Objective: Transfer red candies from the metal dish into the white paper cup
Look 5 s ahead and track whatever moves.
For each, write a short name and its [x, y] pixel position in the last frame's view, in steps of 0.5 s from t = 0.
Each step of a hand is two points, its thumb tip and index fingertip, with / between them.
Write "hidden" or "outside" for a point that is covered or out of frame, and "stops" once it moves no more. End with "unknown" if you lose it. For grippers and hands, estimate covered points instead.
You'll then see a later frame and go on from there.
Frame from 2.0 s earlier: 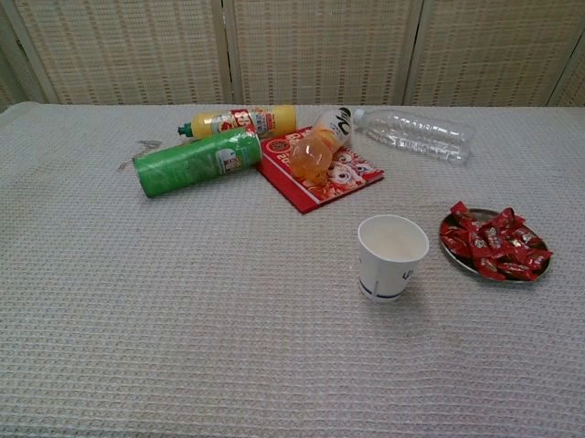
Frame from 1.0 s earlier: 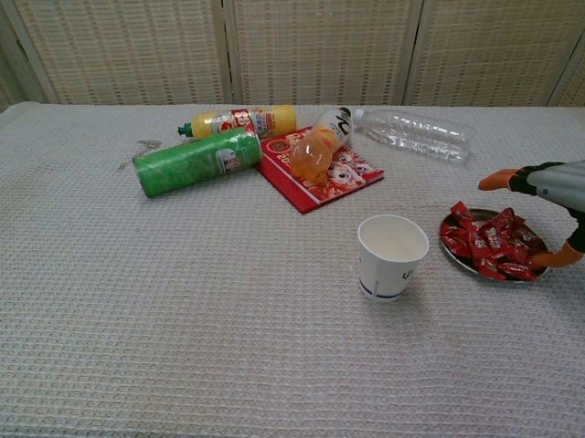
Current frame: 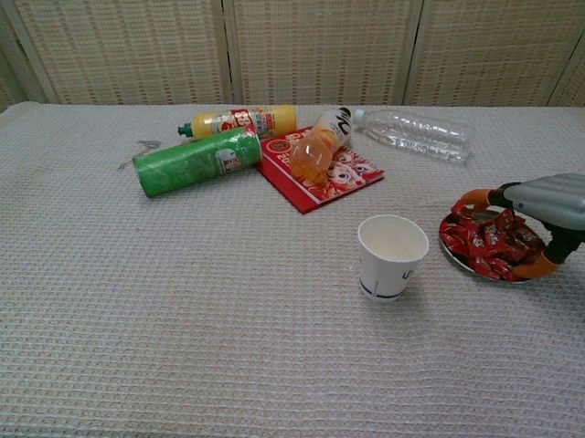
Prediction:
red wrapped candy: [464, 219] [464, 219] [469, 223] [470, 223] [471, 223] [470, 225] [467, 227] [464, 227] hidden hidden [442, 199]
red wrapped candy: [476, 244] [476, 244] [476, 244] [476, 243] [476, 242] [475, 243] [474, 245] [472, 247] [469, 249] [462, 248] [462, 246]
red wrapped candy: [503, 222] [505, 224] [505, 226] [505, 226] hidden hidden hidden hidden hidden hidden [475, 224]
red wrapped candy: [518, 252] [518, 252] [518, 252] [518, 252] [518, 252] [518, 252] hidden hidden hidden hidden [503, 248]
red wrapped candy: [525, 236] [527, 238] [529, 240] hidden hidden hidden hidden hidden hidden hidden [498, 232]
silver robot hand with orange fingertips: [514, 271]/[455, 209] [517, 271]/[460, 213] [520, 273]/[463, 218] [519, 272]/[464, 223] [518, 267]/[473, 228] [515, 261]/[475, 233] [512, 260]/[474, 235] [506, 260]/[472, 238] [496, 258]/[469, 238] [488, 245]/[463, 225] [471, 213]/[448, 192]

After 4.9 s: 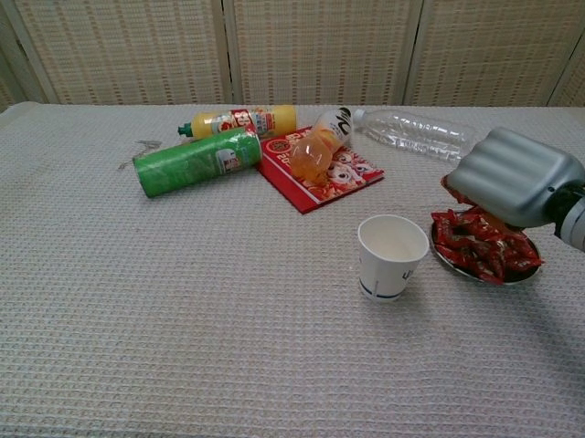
red wrapped candy: [455, 190] [388, 236] hidden hidden hidden hidden hidden hidden hidden hidden hidden
red wrapped candy: hidden [432, 187] [412, 211] [413, 220] [391, 250] [386, 257] stops
silver robot hand with orange fingertips: [482, 216]/[459, 196] [429, 199]/[405, 176] [409, 222]/[383, 201] [411, 232]/[382, 208] [420, 229]/[357, 170] [489, 246]/[416, 179] [511, 266]/[432, 207] [513, 276]/[434, 232] [510, 274]/[443, 242] [499, 270]/[450, 249] [484, 267]/[450, 254]

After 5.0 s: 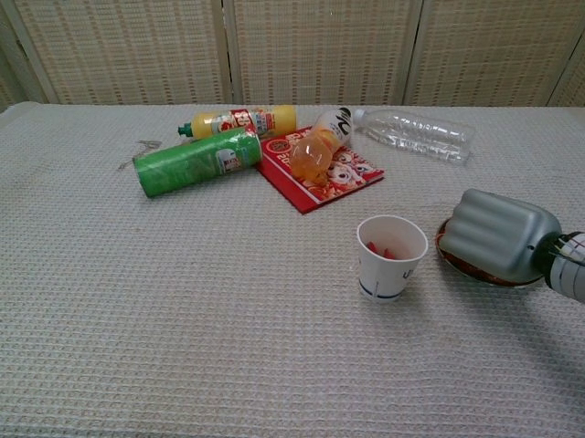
red wrapped candy: hidden hidden [472, 234] [448, 205] [398, 210] [387, 236] [381, 245] stops
red wrapped candy: hidden hidden hidden hidden hidden hidden [424, 264] [442, 282] stops
silver robot hand with orange fingertips: [484, 267]/[450, 254] [481, 267]/[450, 255] [487, 245]/[463, 228] [461, 204]/[437, 186] [411, 205]/[389, 186] [405, 207]/[381, 192] [396, 207]/[364, 189] [402, 190]/[352, 155] [493, 217]/[420, 152] [565, 263]/[475, 216] [558, 267]/[468, 220]

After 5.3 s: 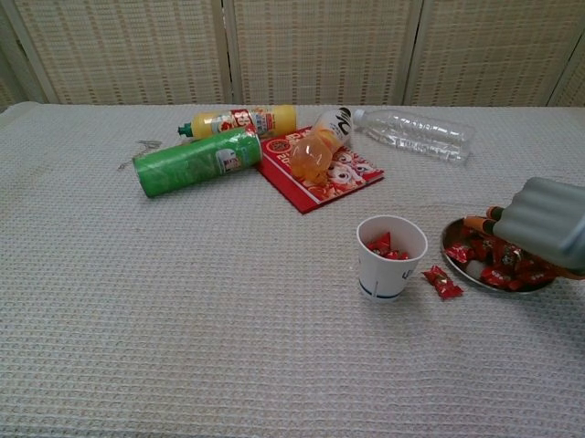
red wrapped candy: [505, 255] [502, 258] [498, 262] hidden hidden hidden [491, 222] [445, 209] [407, 218] [395, 225] [395, 228]
silver robot hand with orange fingertips: [554, 270]/[464, 223] [536, 271]/[468, 236] [517, 272]/[471, 248] [507, 273]/[475, 254] [501, 269]/[472, 252] [502, 250]/[474, 234] [494, 215]/[464, 197] [451, 206]/[421, 186] [411, 213]/[382, 193] [398, 218]/[369, 198] [399, 220]/[368, 201]

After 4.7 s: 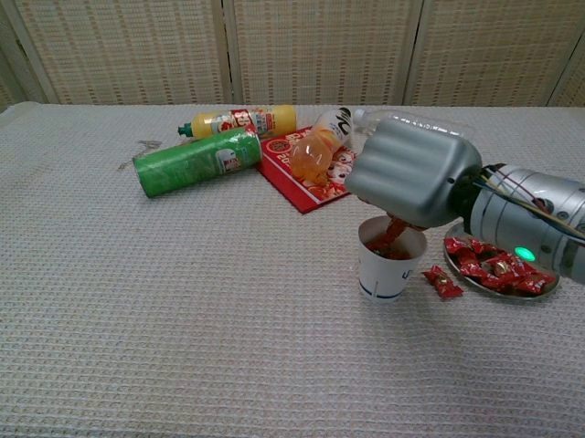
red wrapped candy: [396, 228] [394, 227] [392, 226] [391, 242] [387, 242] [379, 242] stops
silver robot hand with orange fingertips: [399, 221]/[369, 201] [399, 220]/[367, 201] [396, 217]/[365, 198] [399, 219]/[360, 197] [400, 217]/[338, 184] [394, 216]/[338, 170] [408, 197]/[365, 152] [409, 195]/[371, 155] [437, 229]/[387, 187] [461, 268]/[423, 232] [464, 281]/[429, 255]

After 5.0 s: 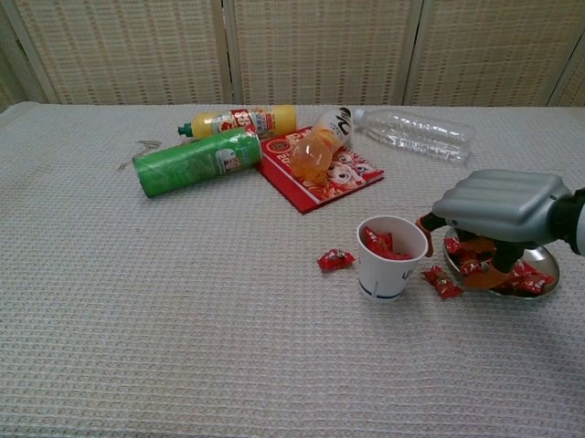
white paper cup: [390, 257] [390, 257] [390, 257] [390, 257] [390, 257] [390, 257] [390, 257] [390, 257] [390, 258] [396, 235] [404, 209]
red wrapped candy: [442, 282] [443, 284] [446, 287] [455, 255] [396, 210] [396, 230] [397, 242] [397, 242] [398, 242] [407, 218] [415, 194]
red wrapped candy: [378, 242] [378, 242] [378, 242] [378, 242] [378, 242] [376, 242] [375, 243] [375, 243] [377, 243] [386, 219] [395, 193]
silver robot hand with orange fingertips: [464, 281]/[429, 255] [461, 290]/[431, 269] [459, 297]/[436, 278] [465, 268]/[448, 243] [404, 223]/[390, 196] [404, 231]/[361, 173] [416, 255]/[352, 177] [418, 276]/[355, 206] [405, 274]/[367, 223] [407, 248]/[381, 201] [413, 221]/[393, 178]

